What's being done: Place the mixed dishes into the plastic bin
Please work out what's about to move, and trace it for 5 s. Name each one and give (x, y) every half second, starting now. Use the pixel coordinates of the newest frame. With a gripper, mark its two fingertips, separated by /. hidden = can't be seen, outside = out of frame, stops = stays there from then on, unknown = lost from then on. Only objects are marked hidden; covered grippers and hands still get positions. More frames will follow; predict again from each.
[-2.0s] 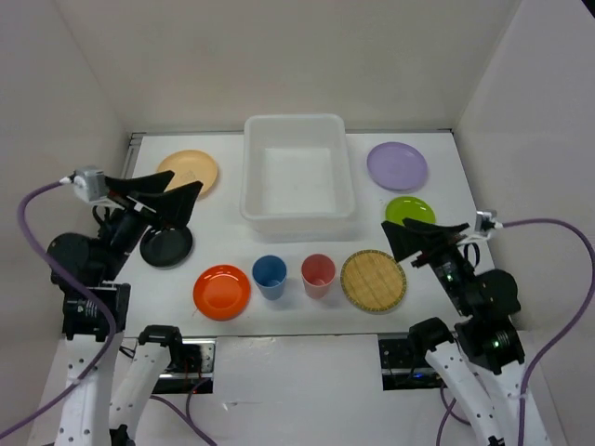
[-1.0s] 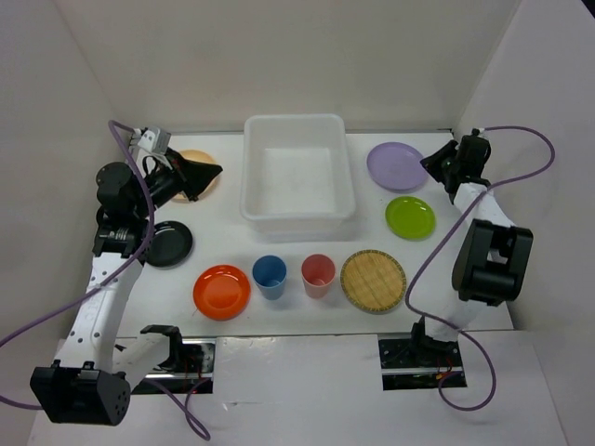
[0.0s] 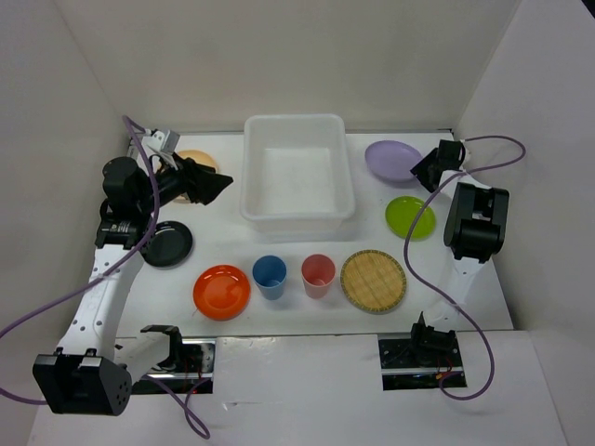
purple plate: (394, 161) (396, 161) (394, 163) (389, 159) (377, 112) (291, 141) (283, 160) (281, 168) (283, 168) stops
robot's left gripper: (216, 169)/(231, 177) (216, 170)/(232, 178) (216, 170)/(232, 179) (216, 170)/(232, 178) (216, 171)/(232, 179) (210, 172)/(228, 181) (197, 170)/(216, 174) (180, 168)/(197, 161) (151, 175)/(164, 166) (149, 193)/(161, 184) (150, 194)/(161, 185)
robot's right gripper: (413, 172)/(423, 182) (414, 176)/(423, 185) (417, 179)/(417, 179) (414, 171)/(414, 171) (403, 127)/(403, 127) (319, 151)/(319, 151) (308, 165)/(308, 165) (301, 165)/(320, 172) (298, 111)/(327, 121) (317, 102)/(349, 111) (314, 120)/(345, 128)

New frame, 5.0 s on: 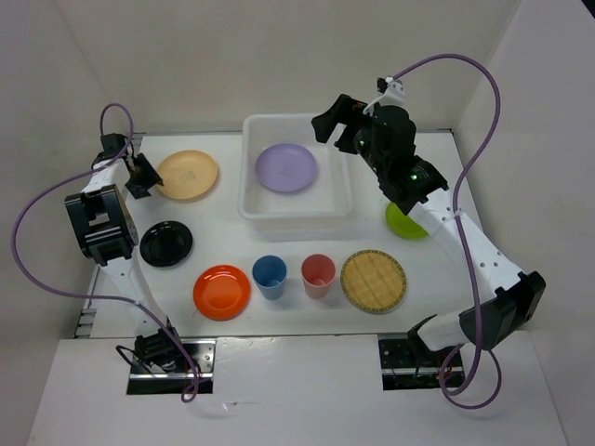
tan plate: (187, 175) (187, 175) (191, 173) (201, 139) (269, 124) (290, 150) (303, 157) (286, 164) stops
robot's left gripper: (150, 194)/(161, 185) (156, 193)/(165, 187) (162, 184)/(162, 184) (140, 135)/(140, 135) (240, 128)/(240, 128) (262, 149)/(262, 149) (273, 157)/(273, 157) (265, 154)/(273, 153) (220, 84)/(234, 82) (163, 189)/(181, 185) (167, 238)/(173, 228)
robot's right gripper: (314, 120)/(345, 128) (319, 122)/(349, 130) (323, 122)/(353, 130) (329, 134)/(358, 143) (367, 133)/(394, 148) (374, 131)/(401, 146) (375, 134)/(402, 149) (375, 136)/(402, 150) (367, 172)/(394, 186) (360, 183)/(386, 196) (357, 186)/(383, 199)

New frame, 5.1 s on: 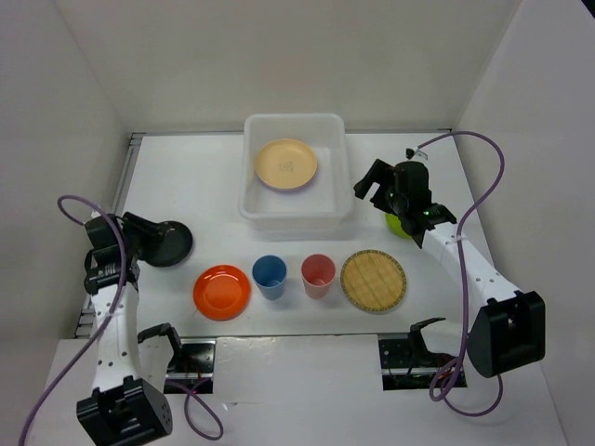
black plate: (166, 243) (166, 243) (166, 243) (166, 243) (166, 242) (166, 231) (170, 225) (164, 191) (182, 154) (238, 153) (293, 152)
robot's left gripper: (163, 236)/(169, 226) (172, 252)/(176, 238) (179, 260)/(181, 245) (182, 267)/(184, 253) (176, 265)/(177, 250) (173, 253)/(173, 248) (170, 248)/(170, 248) (153, 219)/(153, 219) (186, 148)/(186, 148) (274, 147)/(274, 147) (276, 158)/(276, 158)
robot's right gripper: (357, 186)/(383, 199) (355, 184)/(380, 197) (352, 185)/(377, 197) (350, 186)/(376, 197) (350, 186)/(375, 198) (350, 187)/(375, 198) (350, 187)/(375, 198) (350, 186)/(375, 197) (358, 175)/(384, 187) (372, 172)/(398, 186) (378, 174)/(404, 189)

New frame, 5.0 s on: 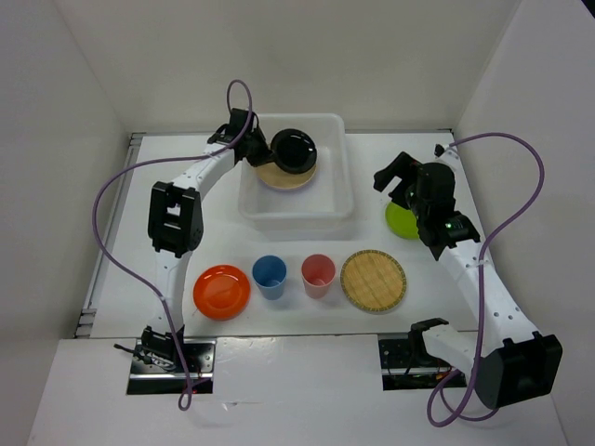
black plate: (293, 151) (289, 160) (290, 165) stops
green plate: (410, 217) (410, 217) (410, 217) (410, 217) (410, 217) (410, 214) (401, 172) (362, 134) (293, 145) (285, 153) (287, 158)
robot's left gripper: (276, 159)/(276, 159) (269, 165)/(273, 163) (267, 160)/(275, 155) (257, 106)/(266, 101) (244, 115)/(253, 109) (235, 113)/(244, 107) (232, 116)/(240, 111) (225, 115)/(233, 110) (206, 129)/(214, 125) (203, 160)/(213, 156) (198, 188)/(208, 184)
robot's right gripper: (378, 174)/(404, 190) (384, 179)/(410, 196) (411, 211)/(429, 235) (409, 233)/(420, 258) (413, 227)/(416, 244) (415, 232)/(415, 232) (423, 221)/(423, 221) (368, 142)/(368, 142) (304, 164)/(304, 164) (299, 165)/(299, 165) (297, 165)/(305, 171)

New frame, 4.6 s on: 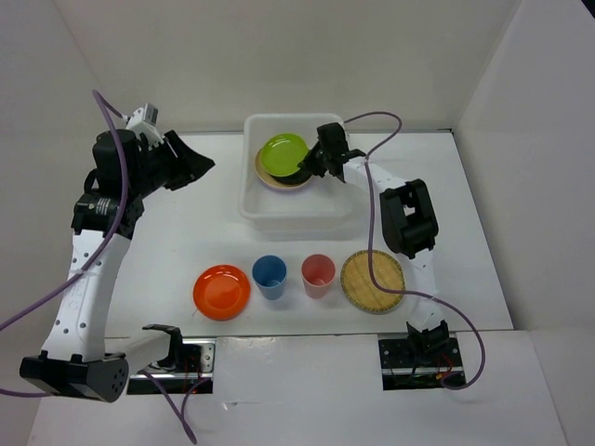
blue cup: (270, 276) (270, 276) (270, 276) (270, 276) (269, 275) (266, 270) (261, 211) (270, 187) (273, 193) (271, 197) (271, 198)
robot's left gripper: (202, 165)/(212, 161) (198, 192)/(208, 188) (200, 223)/(210, 218) (224, 247)/(230, 245) (249, 259)/(256, 260) (254, 266)/(254, 266) (251, 217)/(251, 217) (261, 175)/(261, 175) (257, 186)/(257, 186) (258, 194)/(260, 195) (254, 190)/(264, 192)
robot's right gripper: (299, 166)/(300, 166) (296, 165)/(308, 173) (289, 156)/(313, 168) (295, 129)/(325, 138) (317, 160)/(347, 168) (324, 158)/(353, 168) (333, 158)/(361, 168) (341, 157)/(368, 168) (345, 159)/(371, 171) (345, 168)/(372, 179) (324, 221)/(355, 220)

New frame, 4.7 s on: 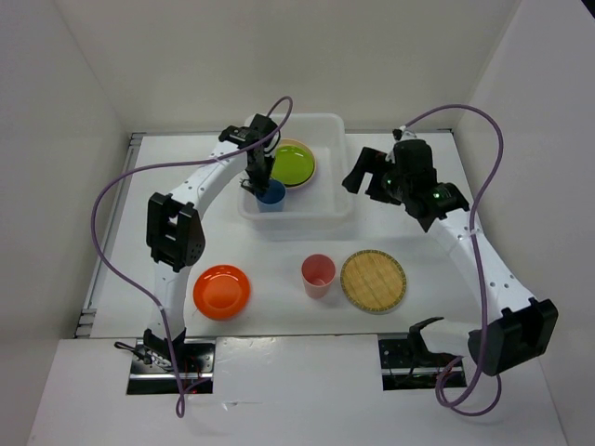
pink cup: (318, 275) (317, 275) (315, 274) (310, 255) (317, 194) (318, 184) (315, 195) stops
robot's left gripper: (256, 194)/(262, 195) (253, 181)/(265, 184) (246, 151)/(260, 153) (231, 139)/(247, 142) (229, 145)/(246, 148) (222, 152)/(238, 154) (231, 155)/(247, 158) (239, 169)/(253, 171) (301, 246)/(311, 249) (325, 268)/(338, 269) (333, 279)/(345, 278)
robot's right gripper: (343, 183)/(372, 191) (323, 243)/(353, 239) (325, 263)/(336, 261) (328, 252)/(328, 252) (333, 171)/(333, 171) (330, 181)/(330, 181) (329, 192)/(331, 192) (318, 187)/(345, 187) (347, 121)/(383, 130) (361, 108)/(395, 119) (359, 107)/(393, 117)

